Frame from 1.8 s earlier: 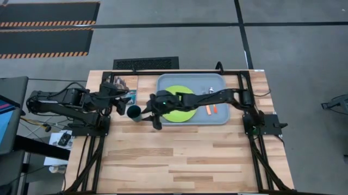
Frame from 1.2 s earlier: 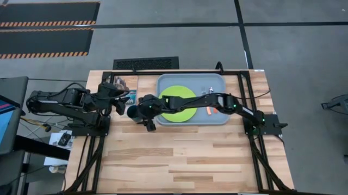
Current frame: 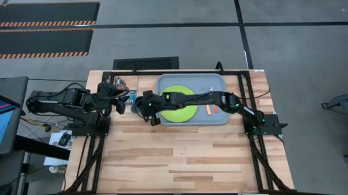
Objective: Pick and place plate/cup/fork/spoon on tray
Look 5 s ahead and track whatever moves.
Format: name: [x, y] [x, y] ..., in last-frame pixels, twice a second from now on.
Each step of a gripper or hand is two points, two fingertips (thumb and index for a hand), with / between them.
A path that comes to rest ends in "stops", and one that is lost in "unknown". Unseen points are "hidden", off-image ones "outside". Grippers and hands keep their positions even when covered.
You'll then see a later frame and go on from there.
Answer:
dark green cup: [138, 107] [161, 82] [166, 78] stops
human hand: outside outside [184, 194]/[181, 189] [184, 193]/[182, 187] [184, 193]/[182, 187] [184, 193]/[182, 186] [184, 192]/[182, 184] [184, 192]/[182, 183] [186, 192]/[183, 183] [189, 193]/[187, 185] outside
robot's left gripper: [124, 91]/[129, 96] [124, 91]/[129, 96] [123, 91]/[128, 96] [123, 90]/[128, 95] [122, 90]/[128, 95] [122, 90]/[128, 95] [122, 89]/[128, 94] [122, 89]/[128, 94] [122, 89]/[128, 94] [122, 88]/[128, 92] [146, 82]/[152, 86]
robot's right gripper: [143, 110]/[143, 110] [166, 79]/[166, 79] [169, 79]/[169, 79] [170, 80]/[170, 80] [170, 81]/[170, 81] [169, 80]/[169, 80] [170, 80]/[169, 79] [169, 80]/[169, 77] [167, 81]/[167, 75] [169, 76]/[170, 69] [208, 66]/[212, 63]

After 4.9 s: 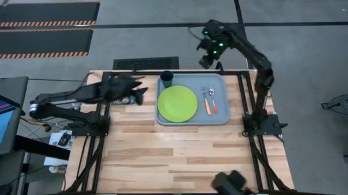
robot's left gripper: [142, 82]/[148, 87] [152, 80]/[156, 80] [156, 75]/[159, 75] [158, 77]/[160, 77] [158, 80]/[159, 80] [157, 79]/[159, 79] [157, 79]/[159, 80] [157, 77]/[158, 77] [158, 76]/[159, 76] [153, 75]/[155, 76] [149, 84]/[152, 85]
robot's right gripper: [203, 66]/[206, 62] [215, 76]/[220, 74] [220, 80]/[225, 80] [221, 80]/[225, 80] [221, 80]/[224, 80] [226, 88]/[229, 87] [230, 107]/[235, 106] [226, 103]/[231, 104] [224, 103]/[228, 104] [221, 106]/[223, 106] [221, 106]/[223, 106]

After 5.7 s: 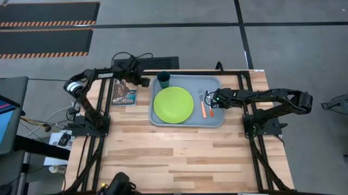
dark green cup: [164, 80] [162, 81] [162, 81] [162, 81] [162, 81] [161, 81] [160, 86] [158, 92] [157, 99] [156, 105] [155, 110]
blue-grey tray: [186, 101] [186, 101] [186, 101] [186, 101] [186, 101] [186, 102] [185, 107] [183, 114] [181, 121] [181, 128] [182, 132]
lime green plate: [173, 105] [173, 106] [172, 106] [172, 106] [172, 106] [172, 106] [171, 111] [169, 118] [167, 126] [167, 132] [168, 138]
fork with peach handle: [202, 104] [202, 104] [202, 104] [202, 104] [202, 104] [201, 105] [200, 109] [199, 117] [198, 124] [198, 131] [199, 135]
spoon with orange handle: [209, 103] [209, 103] [209, 103] [209, 103] [209, 103] [209, 104] [208, 108] [206, 116] [205, 124] [206, 131] [207, 134]
robot's left gripper: [144, 83]/[149, 84] [150, 87]/[153, 88] [149, 90]/[152, 91] [151, 92]/[151, 92] [151, 94]/[151, 94] [151, 95]/[151, 95] [149, 99]/[149, 99] [147, 104]/[148, 104] [145, 112]/[145, 112] [145, 117]/[145, 117] [144, 123]/[144, 124]
robot's right gripper: [221, 106]/[223, 105] [220, 105]/[222, 105] [219, 105]/[222, 105] [219, 105]/[221, 105] [218, 105]/[221, 105] [218, 106]/[220, 106] [217, 109]/[219, 109] [216, 115]/[218, 114] [215, 123]/[217, 123] [216, 133]/[218, 133] [216, 134]/[218, 133]

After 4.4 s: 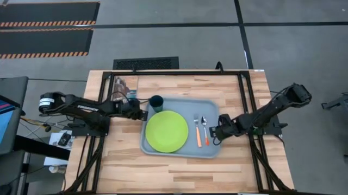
dark green cup: [157, 103] [156, 109] [154, 112] stops
lime green plate: [166, 131] [167, 138] stops
robot's left gripper: [145, 116]/[145, 116] [144, 122]/[144, 122] [143, 125]/[143, 125] [141, 123]/[145, 124] [140, 121]/[146, 123] [138, 119]/[144, 122] [136, 104]/[139, 111] [116, 93]/[115, 102] [133, 111]/[131, 120] [136, 117]/[134, 127] [136, 119]/[134, 128]
robot's right gripper: [216, 132]/[218, 132] [216, 134]/[218, 133] [216, 134]/[218, 133] [214, 134]/[219, 133] [213, 134]/[220, 133] [219, 130]/[226, 129] [210, 116]/[215, 111] [216, 91]/[221, 84] [217, 101]/[219, 95] [214, 108]/[216, 102] [213, 111]/[216, 106]

